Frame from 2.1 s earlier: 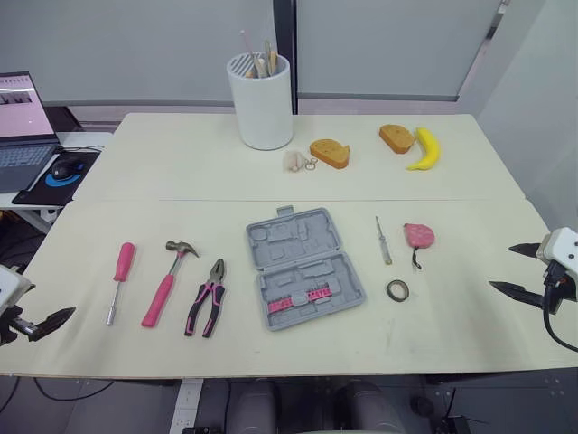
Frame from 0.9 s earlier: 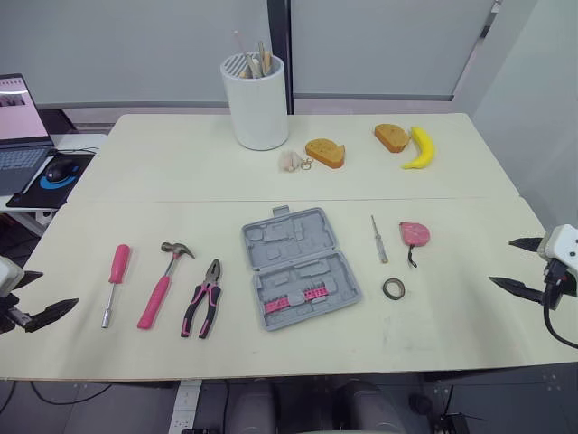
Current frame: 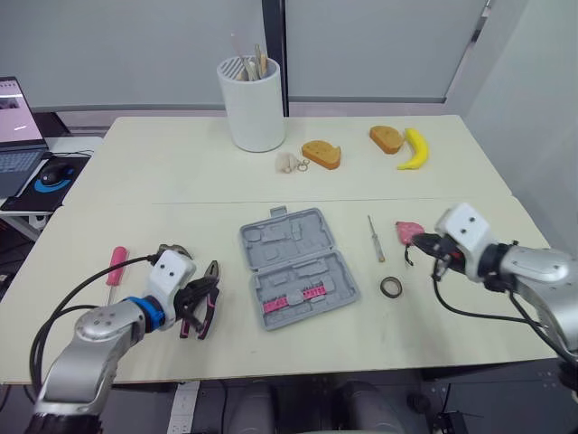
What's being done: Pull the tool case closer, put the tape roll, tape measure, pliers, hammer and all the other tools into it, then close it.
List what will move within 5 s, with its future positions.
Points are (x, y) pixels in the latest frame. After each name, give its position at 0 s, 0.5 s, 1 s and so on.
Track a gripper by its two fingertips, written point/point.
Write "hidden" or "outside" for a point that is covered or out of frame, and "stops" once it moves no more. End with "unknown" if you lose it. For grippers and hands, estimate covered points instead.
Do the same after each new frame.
grey tool case: (298, 268) (298, 268) (298, 268) (302, 281) (305, 295) (306, 310) (307, 321) (307, 327) stops
left gripper: (219, 281)/(217, 278) (238, 272)/(235, 269) (252, 274)/(249, 271) (258, 283)/(256, 280) (264, 291)/(262, 288) (263, 306)/(261, 303) (262, 317)/(260, 314) (262, 321)/(260, 319) (262, 322)/(260, 319) (262, 323)/(260, 320) (215, 303)/(212, 299)
right gripper: (411, 240)/(414, 236) (348, 245)/(350, 241) (339, 249)/(340, 245) (342, 268)/(344, 265) (345, 288)/(347, 285) (347, 301)/(349, 299) (348, 312)/(350, 309) (349, 317)/(351, 314) (350, 318)/(351, 316) (353, 318)/(355, 316) (405, 288)/(407, 285)

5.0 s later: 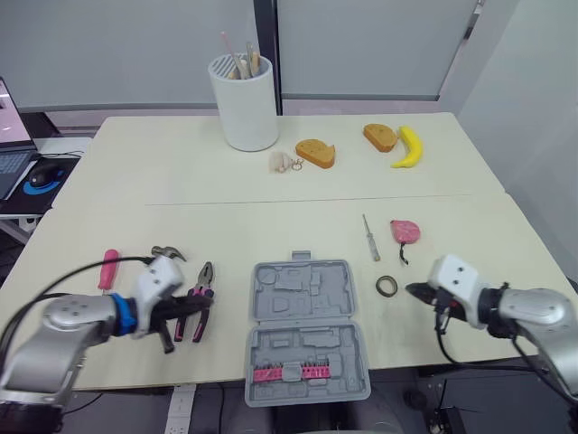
black tape roll: (386, 286) (386, 286) (386, 286) (386, 286) (383, 286) (383, 286) (384, 286) (352, 281) (299, 274) (274, 272) (268, 272)
left gripper: (215, 303)/(212, 299) (118, 329)/(97, 313) (82, 339)/(54, 311) (137, 325)/(119, 287) (243, 325)/(242, 274) (265, 333)/(269, 276) (261, 337)/(265, 281) (245, 330)/(245, 277) (219, 314)/(213, 267) (210, 307)/(201, 263) (211, 307)/(202, 263)
right gripper: (405, 288)/(407, 285) (441, 293)/(452, 266) (456, 295)/(472, 255) (439, 295)/(454, 255) (381, 301)/(395, 275) (374, 302)/(391, 280) (375, 297)/(385, 284) (344, 290)/(352, 280) (292, 282)/(300, 273) (268, 280)/(275, 271) (261, 281)/(268, 271)

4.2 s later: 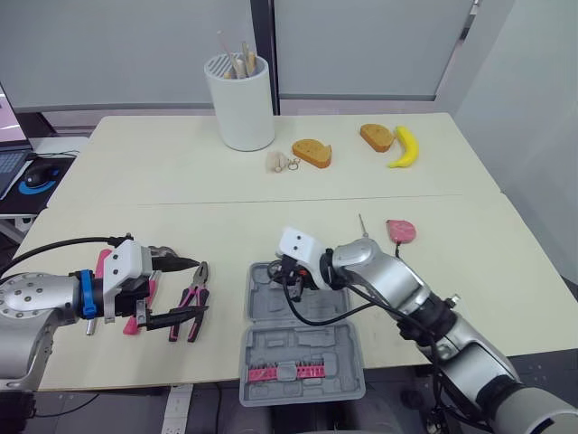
black tape roll: (278, 271) (272, 272) (265, 272) (258, 273) stops
left gripper: (209, 307)/(201, 263) (210, 307)/(201, 263) (212, 307)/(202, 263) (213, 307)/(203, 262) (212, 308)/(201, 264) (203, 311)/(190, 268) (164, 319)/(143, 284) (124, 326)/(96, 301) (121, 327)/(92, 303) (251, 302)/(241, 256) (291, 296)/(286, 247)
right gripper: (272, 279)/(279, 270) (265, 280)/(272, 271) (259, 281)/(266, 272) (252, 282)/(259, 272) (252, 283)/(259, 274) (265, 284)/(273, 274) (329, 284)/(345, 269) (393, 285)/(416, 264) (437, 280)/(465, 258) (398, 258)/(422, 247) (388, 249)/(406, 242)

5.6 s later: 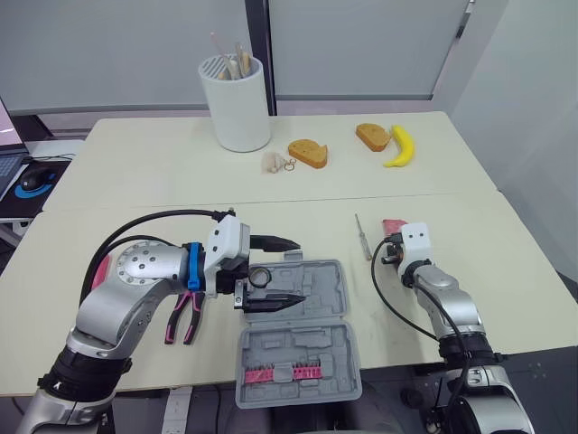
pink tape measure: (397, 231) (399, 243) (388, 291) (380, 326) (380, 333) (381, 338) (381, 338) (381, 338) (381, 334) (363, 286) (339, 276)
left gripper: (306, 297)/(301, 247) (298, 317)/(294, 264) (288, 342)/(289, 287) (282, 358)/(286, 301) (282, 359)/(286, 302) (282, 362)/(286, 304) (282, 367)/(287, 308) (283, 369)/(288, 311) (283, 366)/(288, 308) (267, 314)/(260, 269) (272, 315)/(266, 271)
right gripper: (389, 250)/(396, 246) (396, 260)/(402, 257) (386, 313)/(391, 310) (380, 351)/(385, 339) (385, 357)/(390, 324) (388, 361)/(390, 312) (382, 361)/(381, 315) (378, 360)/(376, 316) (375, 351)/(377, 316) (359, 303)/(359, 268) (340, 291)/(339, 260)

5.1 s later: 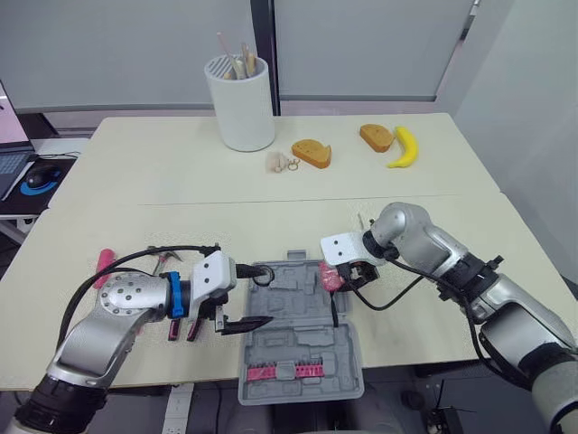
left gripper: (274, 317)/(269, 273) (278, 316)/(272, 271) (281, 316)/(273, 271) (283, 314)/(274, 269) (283, 309)/(275, 264) (283, 308)/(275, 263) (283, 307)/(275, 262) (219, 303)/(201, 268) (140, 299)/(108, 275) (76, 336)/(39, 321) (126, 332)/(92, 316)
right gripper: (336, 290)/(335, 260) (331, 289)/(330, 260) (329, 286)/(326, 255) (326, 280)/(319, 247) (323, 274)/(322, 259) (324, 276)/(325, 261) (325, 278)/(327, 264) (362, 272)/(366, 256) (407, 265)/(414, 247) (443, 297)/(454, 259) (398, 286)/(405, 241)

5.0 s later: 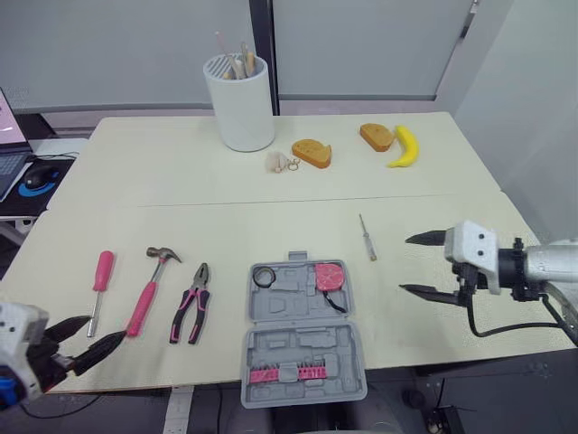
pink and black pliers: (191, 304) (194, 303) (196, 302) (199, 301) (192, 296) (215, 250) (296, 276) (301, 285) (301, 285) (302, 285) (308, 288)
left gripper: (126, 332)/(92, 316) (153, 326)/(122, 315) (179, 320)/(151, 313) (206, 315)/(181, 312) (199, 312)/(178, 307) (228, 259)/(215, 237) (301, 288)/(302, 263) (307, 299)/(307, 273) (307, 299)/(308, 274) (309, 299)/(309, 274) (270, 307)/(273, 263)
right gripper: (398, 286)/(405, 241) (383, 293)/(387, 246) (368, 300)/(369, 252) (353, 307)/(351, 258) (351, 309)/(349, 258) (350, 300)/(351, 250) (365, 306)/(374, 256) (318, 304)/(325, 259) (316, 308)/(323, 270) (315, 295)/(321, 277) (324, 297)/(328, 278)

